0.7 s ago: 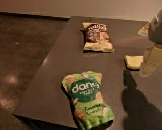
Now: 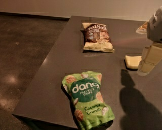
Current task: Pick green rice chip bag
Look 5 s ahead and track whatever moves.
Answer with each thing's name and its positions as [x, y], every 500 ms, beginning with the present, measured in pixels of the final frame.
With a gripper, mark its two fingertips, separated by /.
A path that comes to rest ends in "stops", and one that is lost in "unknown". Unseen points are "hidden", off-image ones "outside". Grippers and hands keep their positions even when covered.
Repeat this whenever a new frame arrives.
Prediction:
robot gripper: [136, 32]/[140, 75] [123, 37]/[137, 81] [109, 43]/[134, 87] [95, 51]/[130, 94] [82, 64]/[125, 101] [73, 72]/[121, 102] [70, 78]/[120, 102] [68, 84]/[119, 101] [70, 88]/[116, 101] [74, 93]/[109, 102] [78, 95]/[103, 101]

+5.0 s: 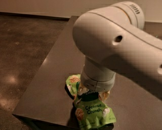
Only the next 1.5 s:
green rice chip bag: [90, 100] [90, 98] [87, 89] [84, 77]
robot gripper: [78, 95]/[103, 101] [81, 90]/[100, 96] [80, 80]/[98, 87] [78, 67]/[96, 77]

